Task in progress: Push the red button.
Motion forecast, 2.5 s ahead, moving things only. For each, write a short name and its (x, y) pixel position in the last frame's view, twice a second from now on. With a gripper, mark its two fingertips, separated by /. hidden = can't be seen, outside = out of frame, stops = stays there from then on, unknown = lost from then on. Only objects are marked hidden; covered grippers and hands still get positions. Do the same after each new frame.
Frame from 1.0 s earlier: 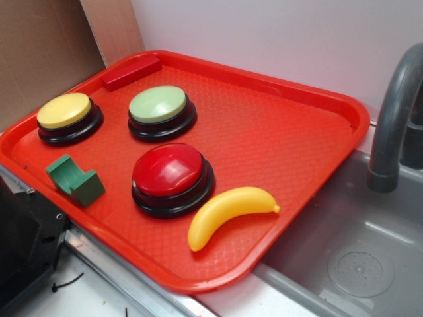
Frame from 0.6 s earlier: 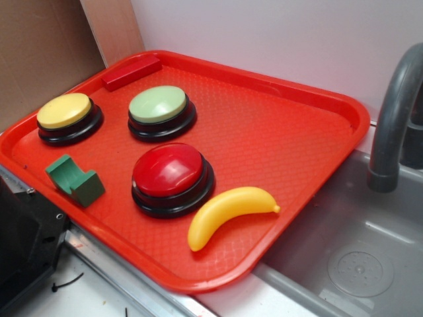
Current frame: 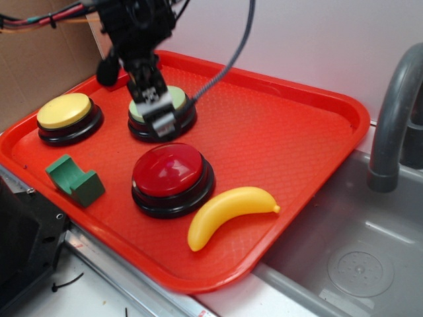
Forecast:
robot's right gripper: (161, 93)/(172, 126) (190, 152)/(196, 191) (199, 158)/(201, 200) (174, 114)/(175, 155) (148, 96)/(152, 134) (137, 89)/(142, 126)

